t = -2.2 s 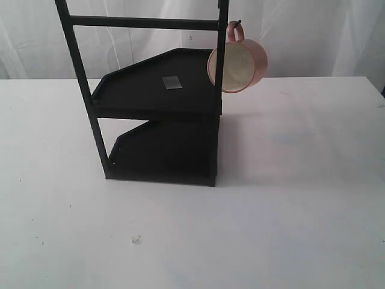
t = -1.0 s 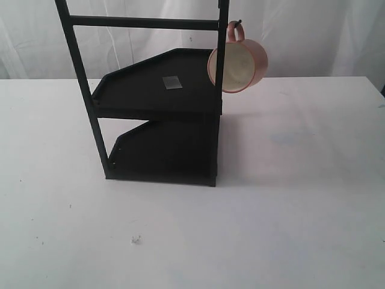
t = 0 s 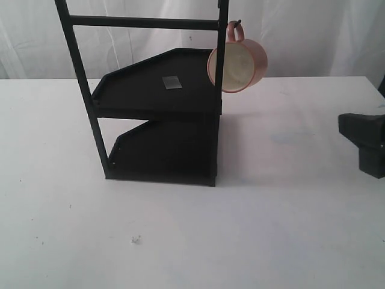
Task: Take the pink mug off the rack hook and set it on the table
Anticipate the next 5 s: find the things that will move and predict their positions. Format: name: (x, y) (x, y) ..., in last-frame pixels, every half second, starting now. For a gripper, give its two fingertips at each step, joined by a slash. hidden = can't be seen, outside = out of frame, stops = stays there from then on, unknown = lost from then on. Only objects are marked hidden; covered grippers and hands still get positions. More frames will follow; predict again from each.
robot's right gripper: (343, 123)/outside (344, 119)/outside (337, 93)/outside (262, 101)/(308, 82) (251, 84)/(296, 78) (251, 72)/(296, 72) (246, 81)/(289, 77) (247, 88)/(287, 69) (246, 72)/(287, 50) (250, 71)/(290, 50) (263, 65)/(305, 49)

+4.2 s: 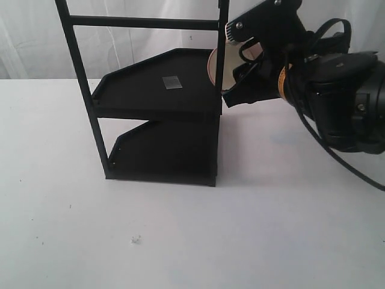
pink mug: (237, 64) (237, 64) (237, 64) (238, 64) (239, 63) (240, 63) (240, 63) (242, 63) (247, 60) (250, 56) (257, 51)
robot's right gripper: (243, 73)/(282, 52) (254, 69)/(295, 48) (257, 66)/(299, 53) (250, 58)/(291, 48) (256, 64)/(296, 55) (250, 55)/(289, 46) (247, 65)/(284, 56) (251, 65)/(288, 55) (264, 59)/(277, 56) (269, 55)/(274, 54) (276, 41)/(281, 40)

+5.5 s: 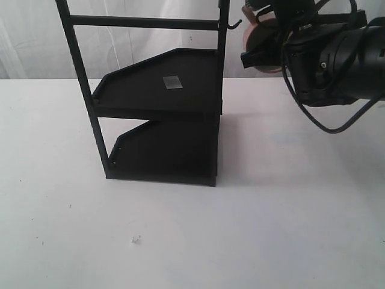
pink mug: (267, 44) (300, 49) (304, 88) (303, 128) (303, 160) (271, 180) (239, 200) (212, 217) (188, 227) (177, 234) (174, 234)
robot's right gripper: (290, 34)/(296, 32) (322, 43)/(328, 41) (322, 81)/(327, 78) (319, 120)/(323, 117) (317, 152)/(321, 149) (307, 176)/(311, 173) (251, 188)/(255, 184) (217, 192)/(220, 188) (200, 214)/(203, 210) (189, 223)/(192, 218) (187, 222)/(190, 217)

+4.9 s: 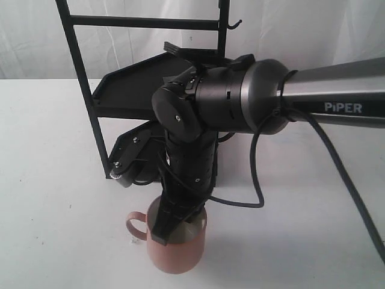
pink mug: (174, 233) (174, 237) (173, 240) stops
robot's right gripper: (187, 220)/(190, 215) (186, 225)/(188, 220) (186, 228)/(188, 223) (181, 232)/(190, 215) (179, 198)/(192, 176) (217, 151)/(218, 151) (341, 79)/(342, 79) (372, 173)/(373, 173) (384, 215)/(384, 215) (382, 219)/(382, 219) (382, 219)/(382, 219)

